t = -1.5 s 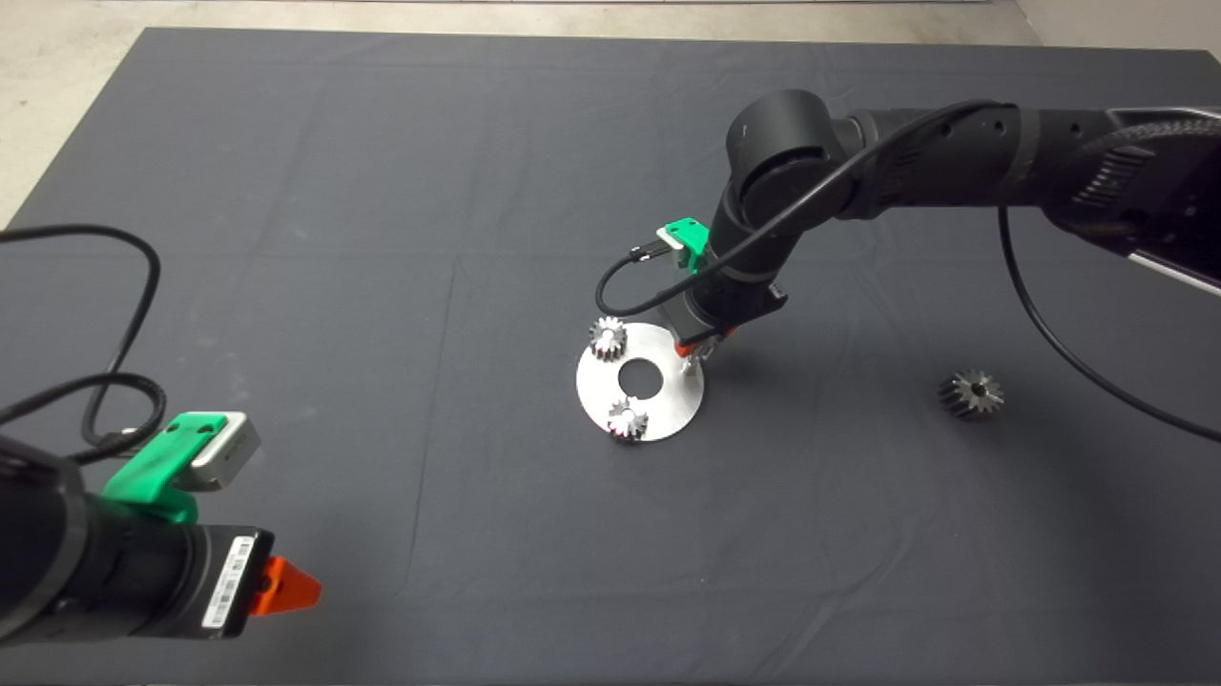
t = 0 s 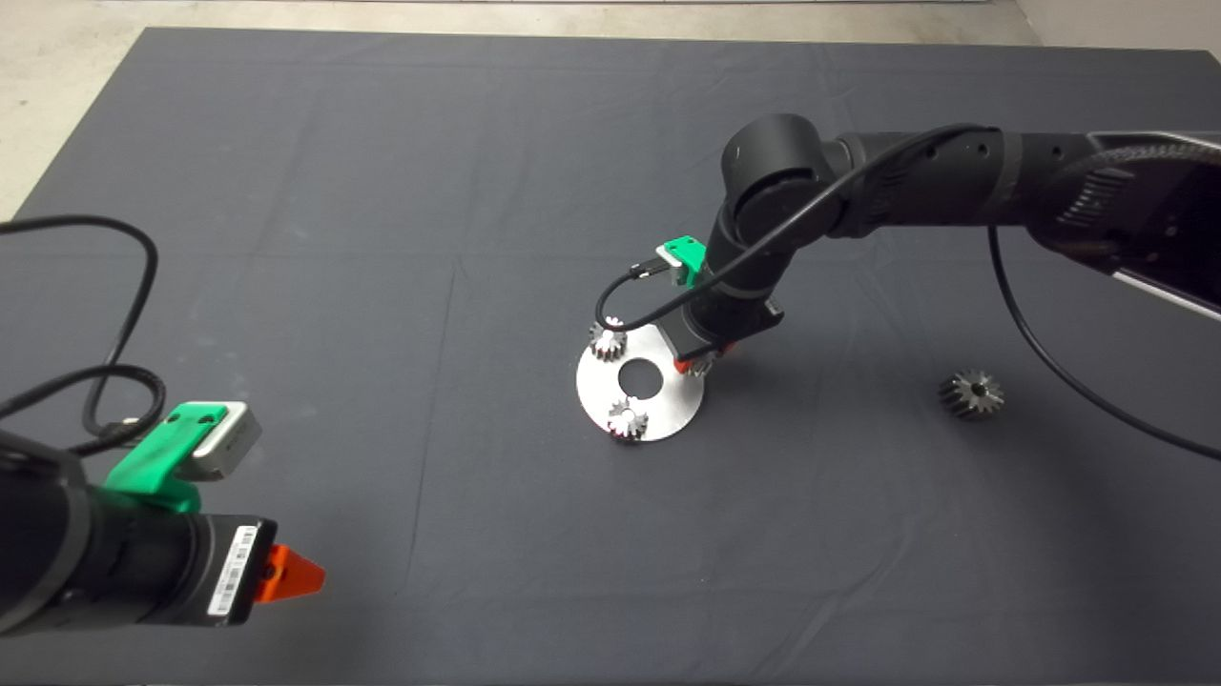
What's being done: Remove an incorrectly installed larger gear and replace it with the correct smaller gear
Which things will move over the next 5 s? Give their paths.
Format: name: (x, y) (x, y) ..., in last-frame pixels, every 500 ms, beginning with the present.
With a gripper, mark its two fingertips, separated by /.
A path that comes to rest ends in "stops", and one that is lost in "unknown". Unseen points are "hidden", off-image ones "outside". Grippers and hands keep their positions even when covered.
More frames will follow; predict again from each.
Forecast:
small silver gear: (702, 358) (694, 354) (687, 350) (679, 347) (679, 347) (679, 347) (678, 348) stops
robot's right gripper: (688, 365)/(713, 355) (688, 369)/(713, 360) (686, 367)/(711, 358) (661, 355)/(687, 346) (660, 354)/(686, 345) (662, 353)/(689, 344) (661, 353)/(690, 343) (658, 358)/(689, 347) (655, 357)/(691, 344) (659, 318)/(712, 295) (710, 342)/(780, 307)

